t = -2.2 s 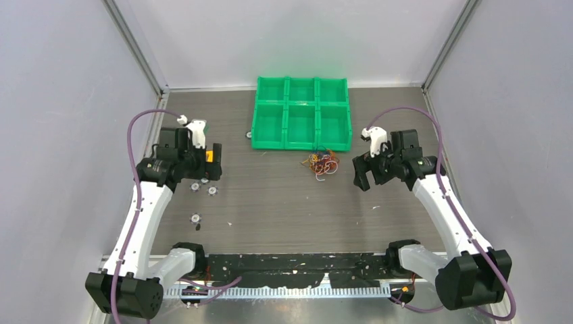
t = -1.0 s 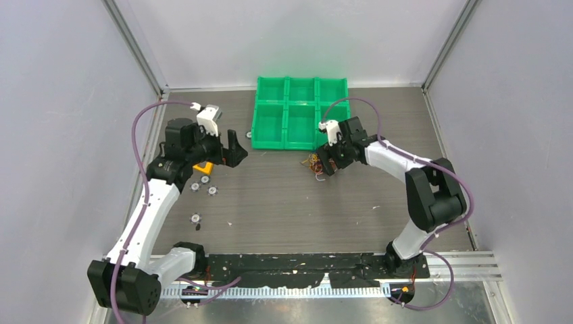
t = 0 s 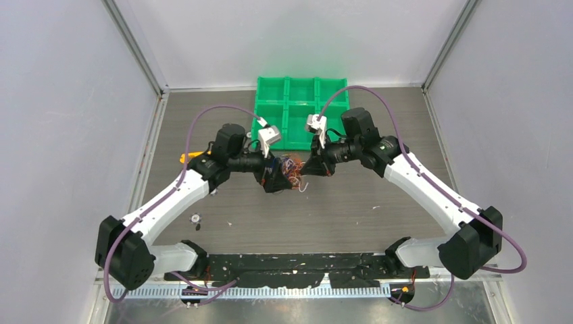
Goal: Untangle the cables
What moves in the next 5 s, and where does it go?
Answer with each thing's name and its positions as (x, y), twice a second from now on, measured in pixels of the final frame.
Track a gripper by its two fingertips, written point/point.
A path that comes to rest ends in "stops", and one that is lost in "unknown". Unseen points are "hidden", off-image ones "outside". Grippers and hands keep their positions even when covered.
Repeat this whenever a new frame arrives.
yellow cable: (288, 170) (280, 177) (271, 183) (274, 185) (282, 181) (283, 176) (288, 170) (291, 169) (281, 170) (254, 166) (198, 164)
red cable: (292, 170) (288, 175) (284, 180) (286, 182) (292, 179) (301, 175) (328, 173) (366, 175) (372, 178) (381, 179) (374, 182)
orange cable: (293, 172) (289, 176) (285, 181) (287, 183) (293, 180) (302, 177) (330, 176) (367, 178) (372, 181) (380, 184) (375, 186)
blue cable: (286, 166) (281, 170) (276, 175) (279, 176) (286, 171) (293, 167) (321, 166) (361, 168) (368, 170) (380, 171) (369, 174)
white cable: (298, 180) (297, 191) (297, 202) (301, 207) (311, 198) (320, 195) (345, 196) (381, 196) (387, 199) (401, 199) (397, 201)
dark brown cable: (290, 171) (283, 177) (276, 183) (278, 185) (286, 181) (292, 179) (319, 178) (360, 178) (368, 180) (379, 181) (371, 184)
robot's left gripper: (282, 167)/(292, 185) (274, 172)/(274, 174) (241, 184)/(242, 186) (278, 191)/(279, 193) (271, 181)/(275, 192) (271, 174)/(277, 184) (243, 172)/(243, 173) (208, 171)/(208, 172) (211, 179)/(211, 180) (162, 164)/(163, 165) (184, 157)/(184, 157)
robot's right gripper: (301, 172)/(301, 171) (322, 162)/(322, 161) (373, 153)/(373, 153) (311, 183)/(320, 165) (298, 180)/(299, 179) (301, 181)/(301, 180) (342, 168)/(343, 167) (376, 176)/(377, 175) (373, 179)/(374, 178) (396, 181)/(397, 181) (382, 182)/(382, 181)

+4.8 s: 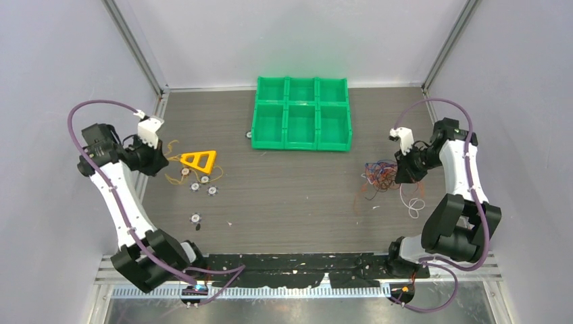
yellow cable: (187, 171) (224, 149) (236, 129) (251, 132) (241, 90) (226, 44) (263, 44) (258, 49) (270, 77) (274, 87) (271, 87)
red cable: (383, 179) (354, 188) (343, 180) (313, 166) (327, 181) (339, 186) (342, 188) stops
orange cable: (382, 184) (357, 189) (347, 181) (312, 168) (328, 183) (341, 188) stops
blue cable: (381, 171) (344, 182) (334, 175) (310, 162) (324, 179) (334, 183) stops
white cable: (408, 199) (373, 206) (359, 197) (316, 172) (340, 196) (361, 210) stops
dark brown cable: (380, 181) (350, 190) (338, 182) (312, 168) (328, 184) (340, 189) (344, 191) stops
robot's left gripper: (168, 161)/(169, 161) (205, 133)/(206, 134) (230, 111)/(231, 112) (233, 96)/(234, 97) (220, 37)/(222, 37) outside outside outside (260, 56)/(260, 56) (268, 79)/(270, 81) (257, 77)/(272, 89)
robot's right gripper: (395, 181)/(396, 180) (350, 192)/(358, 179) (337, 177)/(348, 164) (314, 161)/(324, 146) (327, 192)/(340, 174) (322, 182)/(337, 166) (320, 181)/(335, 166) (319, 183)/(334, 169) stops

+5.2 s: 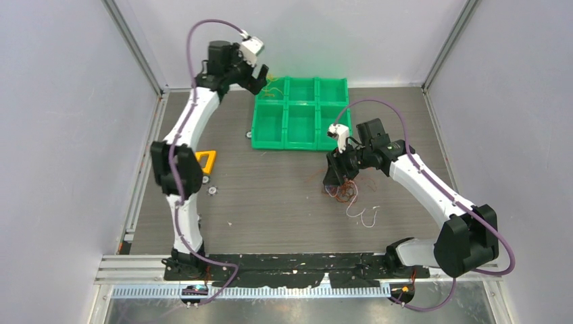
red cable: (343, 188) (332, 187) (321, 182) (314, 201) (314, 201) (314, 201) (322, 191) (339, 185) (359, 182) (372, 170) (337, 164)
orange cable: (346, 189) (335, 188) (324, 183) (317, 202) (317, 202) (316, 202) (316, 193) (309, 189) (300, 189) (295, 186) (277, 192)
blue cable: (335, 187) (323, 184) (313, 177) (306, 192) (305, 192) (306, 192) (296, 185) (266, 176) (237, 172) (240, 185) (240, 196)
white cable: (361, 210) (347, 209) (332, 208) (326, 214) (325, 214) (326, 214) (324, 202) (304, 194) (282, 192) (281, 205) (284, 209)
dark brown cable: (345, 192) (331, 189) (319, 178) (321, 202) (321, 204) (322, 204) (321, 197) (308, 192) (294, 191) (297, 204) (297, 203)
robot's left gripper: (248, 68)/(266, 82) (271, 154)/(280, 175) (307, 167)/(316, 186) (320, 156)/(324, 160) (282, 169)/(291, 181) (287, 188)/(298, 192) (284, 186)/(285, 186) (227, 176)/(227, 176) (183, 165)/(184, 165) (222, 182)/(222, 182) (272, 152)/(279, 176)
robot's right gripper: (324, 183)/(332, 175) (313, 164)/(315, 162) (305, 151)/(306, 150) (303, 147)/(304, 148) (327, 159)/(340, 147) (321, 204)/(330, 192) (334, 197)/(335, 197) (377, 189)/(378, 188) (400, 195)/(400, 195) (387, 171)/(387, 171) (342, 169)/(343, 168)

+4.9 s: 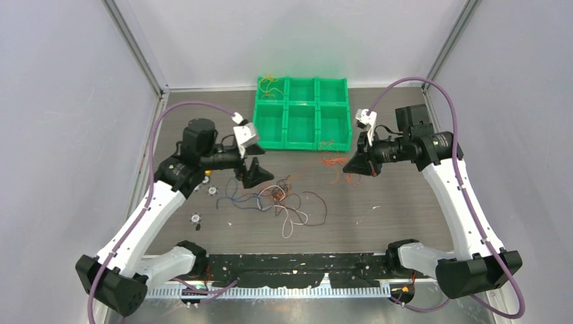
red cable: (338, 164) (328, 158) (316, 144) (309, 118) (322, 35) (283, 83) (292, 74) (299, 63) (304, 70) (301, 89) (302, 91)
orange cable: (278, 192) (281, 192) (291, 192) (301, 192) (307, 192) stops
robot's left gripper: (266, 153)/(274, 175) (303, 141)/(311, 160) (317, 149)/(317, 149) (290, 97)/(291, 97) (274, 42)/(275, 42) (282, 28)/(283, 28) (291, 30)/(291, 30) (292, 14)/(293, 15) (294, 26)/(295, 26) (296, 69)/(297, 69) (293, 81)/(306, 85)
robot's right gripper: (344, 169)/(344, 168) (336, 178)/(336, 177) (337, 183)/(337, 181) (346, 196)/(347, 191) (358, 205)/(366, 188) (351, 194)/(362, 176) (350, 194)/(361, 176) stops

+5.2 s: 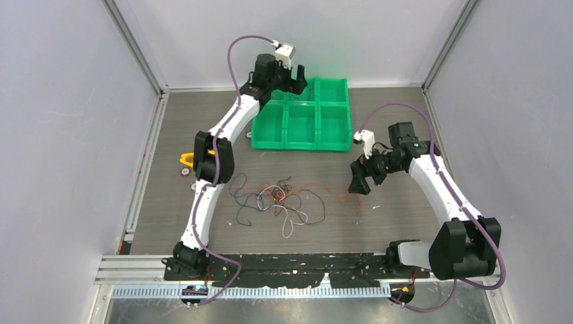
robot's left gripper: (287, 75)/(307, 82) (251, 54)/(275, 61) (235, 117)/(256, 118) (225, 130)/(244, 126) (217, 128)/(235, 121) (214, 127)/(231, 120) (214, 127)/(230, 119) (217, 130)/(232, 121) (244, 81)/(263, 74) (263, 91)/(281, 80) (269, 93)/(281, 85)
robot's right gripper: (349, 190)/(362, 175) (345, 150)/(362, 136) (290, 98)/(306, 86) (273, 100)/(285, 91) (273, 98)/(283, 90) (274, 98)/(279, 94) (282, 91)/(283, 90) (280, 81)/(292, 72) (291, 112)/(307, 100) (341, 102)/(365, 91) (344, 116)/(367, 106)

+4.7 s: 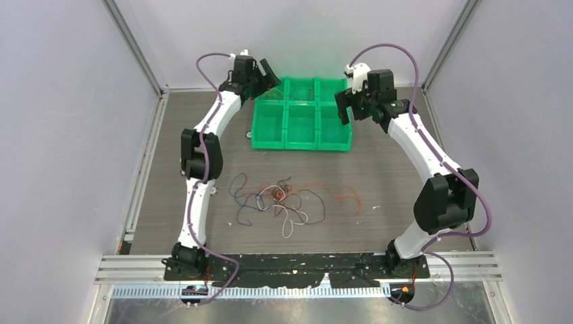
robot's left gripper: (264, 91)/(280, 82) (271, 94)/(282, 86) (278, 92)/(287, 84) (286, 88)/(287, 88) (305, 86)/(305, 86) (308, 89)/(308, 88) (302, 96)/(305, 90) (297, 96)/(307, 77) (289, 83)/(305, 70) (307, 68)/(324, 84) (310, 84)/(321, 100)
robot's right gripper: (340, 115)/(363, 105) (346, 115)/(369, 105) (351, 116)/(375, 106) (355, 115)/(380, 105) (357, 116)/(382, 106) (359, 119)/(384, 110) (359, 119)/(384, 110) (359, 118)/(385, 109) (358, 121)/(382, 112) (347, 111)/(369, 108) (346, 109)/(367, 107)

